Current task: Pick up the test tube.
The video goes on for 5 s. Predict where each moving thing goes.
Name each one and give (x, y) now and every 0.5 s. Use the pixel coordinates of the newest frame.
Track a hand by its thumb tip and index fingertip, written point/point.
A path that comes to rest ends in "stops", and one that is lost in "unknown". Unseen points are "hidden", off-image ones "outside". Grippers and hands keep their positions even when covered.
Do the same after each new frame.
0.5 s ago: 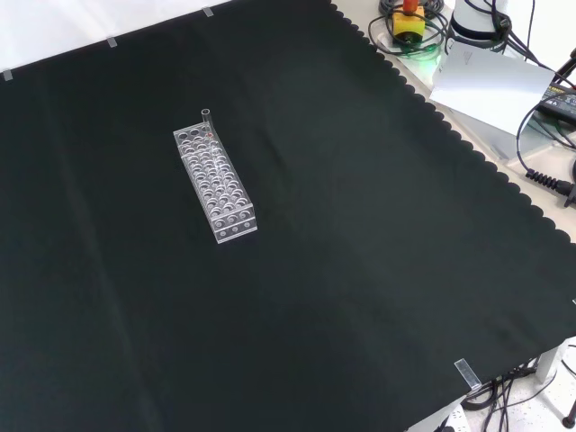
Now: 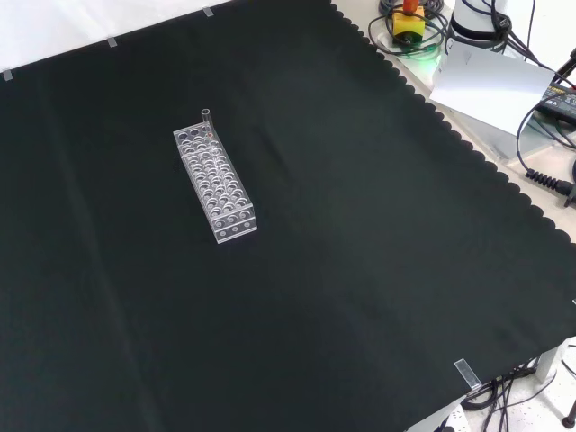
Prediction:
white robot hand: outside outside outside outside outside outside (231, 91)/(166, 84) (235, 103)/(172, 100) (238, 116)/(177, 115) (238, 125)/(185, 127) (233, 130)/(194, 131)

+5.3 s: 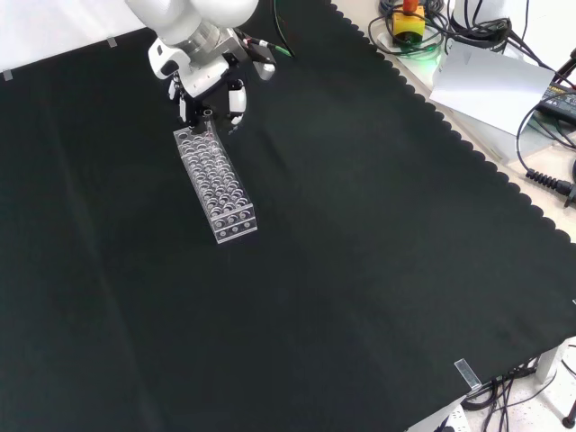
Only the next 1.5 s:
clear test tube: (211, 131) (209, 126) (208, 120) (206, 114)
white robot hand: (230, 132)/(200, 131) (226, 126)/(201, 122) (221, 120)/(202, 113) (217, 113)/(203, 104)

